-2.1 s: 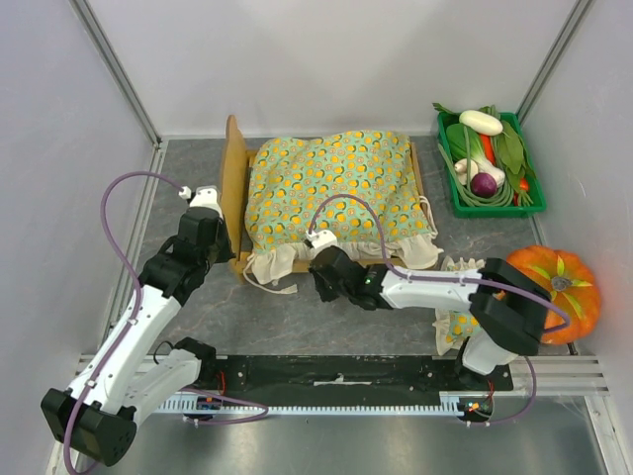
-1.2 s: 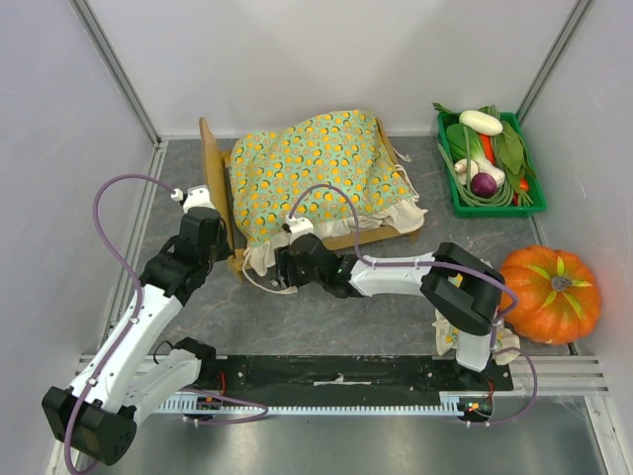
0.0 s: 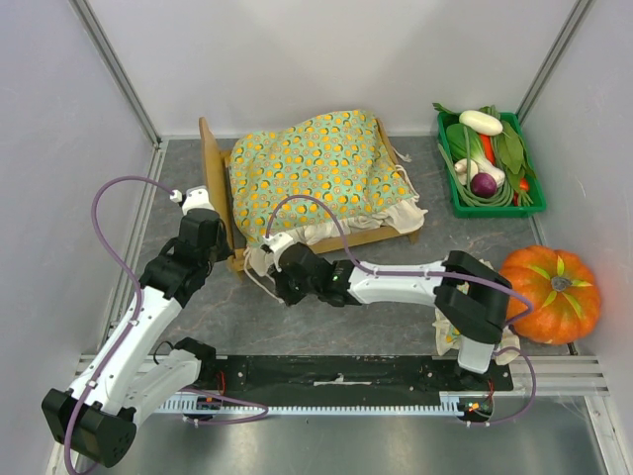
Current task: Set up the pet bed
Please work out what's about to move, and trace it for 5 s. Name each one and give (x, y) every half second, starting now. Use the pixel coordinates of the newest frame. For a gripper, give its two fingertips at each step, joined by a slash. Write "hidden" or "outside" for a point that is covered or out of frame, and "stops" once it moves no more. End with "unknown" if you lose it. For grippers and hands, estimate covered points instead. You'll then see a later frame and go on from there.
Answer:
robot's left gripper: (223, 240)/(224, 240) (223, 240)/(224, 240) (209, 258)/(239, 246) (252, 308)/(267, 292) (270, 316)/(283, 300) (279, 310)/(285, 301) (285, 307)/(285, 307) (278, 308)/(278, 308) (269, 311)/(269, 311) (261, 313)/(261, 313) (260, 313)/(260, 313)
robot's right gripper: (277, 294)/(277, 294) (285, 339)/(285, 339) (281, 322)/(281, 322) (288, 321)/(288, 321) (283, 319)/(283, 319) (283, 318)/(283, 318) (282, 317)/(282, 317) (287, 312)/(292, 307) (265, 288)/(272, 282) (246, 280)/(258, 273) (238, 272)/(244, 268)

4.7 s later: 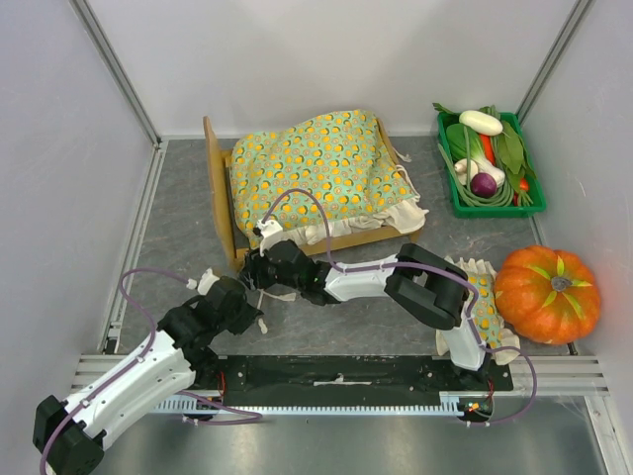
robot's left gripper: (260, 313)/(260, 313) (258, 313)/(258, 313) (253, 293)/(253, 293) (246, 278)/(246, 278) (248, 258)/(248, 258) (251, 257)/(251, 257) (258, 257)/(258, 257) (265, 266)/(265, 266) (271, 267)/(271, 267) stops
robot's right gripper: (239, 275)/(252, 268) (244, 267)/(244, 267) (254, 266)/(254, 266) (259, 273)/(259, 273) (258, 277)/(258, 277) (255, 277)/(255, 277) (253, 275)/(253, 275) (259, 282)/(263, 278) (269, 283)/(278, 273) (279, 286)/(289, 279) (275, 279)/(284, 273)

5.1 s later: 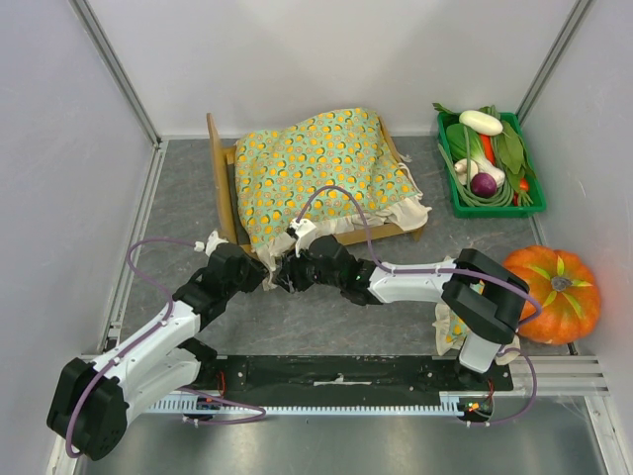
robot's left gripper: (271, 267)/(271, 267) (271, 267)/(271, 267) (272, 266)/(272, 266) (258, 277)/(268, 268) (250, 294)/(261, 284) (251, 289)/(260, 282) (259, 283)/(259, 283) (234, 279)/(234, 279) (200, 277)/(200, 277) (173, 270)/(173, 270) (155, 271)/(155, 271)
robot's right gripper: (274, 280)/(283, 273) (269, 283)/(276, 277) (268, 281)/(268, 281) (279, 279)/(279, 279) (280, 278)/(280, 278) (279, 279)/(279, 279) (278, 279)/(278, 279) (284, 269)/(284, 269) (310, 265)/(310, 265) (315, 259)/(315, 259) (318, 256)/(318, 256)

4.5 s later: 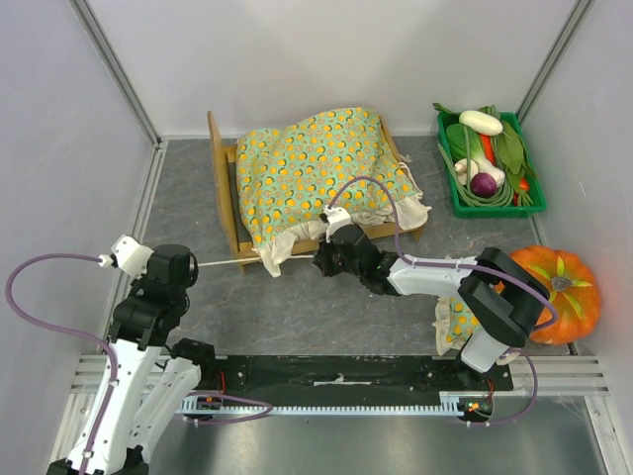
wooden pet bed frame: (315, 192) (315, 192) (315, 192) (315, 192) (308, 193) (289, 197) (269, 201) stops
large lemon-print mattress with ties: (326, 183) (326, 183) (326, 183) (326, 183) (321, 186) (305, 194) (290, 201) (289, 202) (289, 202) (287, 200) (285, 198)
robot's left gripper: (173, 270)/(173, 270) (156, 271)/(156, 271) (166, 264)/(175, 255) (173, 241)/(201, 220) (233, 209)/(265, 201) (250, 215)/(281, 211) (281, 220)/(312, 222) (322, 246)/(352, 252) (337, 253)/(364, 252) (342, 245)/(342, 245) (310, 214)/(310, 214)
robot's right gripper: (315, 259)/(315, 259) (318, 256)/(318, 256) (296, 284)/(301, 281) (319, 252)/(344, 238) (411, 191)/(435, 194) (406, 211)/(411, 212) (365, 254)/(385, 257) (392, 231)/(419, 235) (394, 236)/(421, 239) (392, 236)/(419, 238) (383, 229)/(394, 228)

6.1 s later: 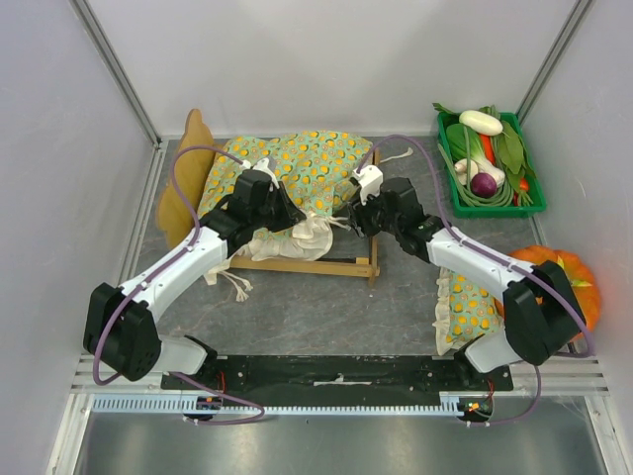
robot's right gripper: (348, 222)/(359, 213) (345, 227)/(354, 220) (334, 228)/(334, 228) (325, 240)/(325, 240) (341, 263)/(351, 255) (329, 241)/(336, 238) (324, 242)/(329, 241) (327, 245)/(327, 245) (338, 226)/(338, 226) (335, 205)/(335, 205) (323, 233)/(323, 233)

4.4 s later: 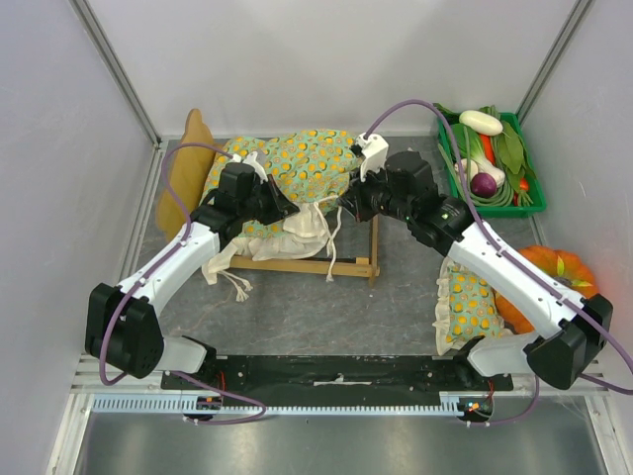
robot's left gripper: (297, 209)/(297, 209) (299, 210)/(299, 210) (299, 210)/(299, 210) (300, 209)/(300, 209) (298, 210)/(298, 210) (296, 209)/(296, 209) (296, 209)/(296, 209) (296, 209)/(296, 209) (300, 211)/(300, 211) (322, 225)/(322, 225) (325, 232)/(325, 232)
robot's right gripper: (337, 200)/(337, 200) (321, 234)/(321, 234) (335, 224)/(335, 224) (365, 207)/(365, 207) (356, 210)/(356, 210) (351, 237)/(351, 237) (338, 215)/(338, 215) (336, 229)/(336, 229) (346, 250)/(364, 241) (371, 248)/(394, 245) (374, 239)/(374, 239)

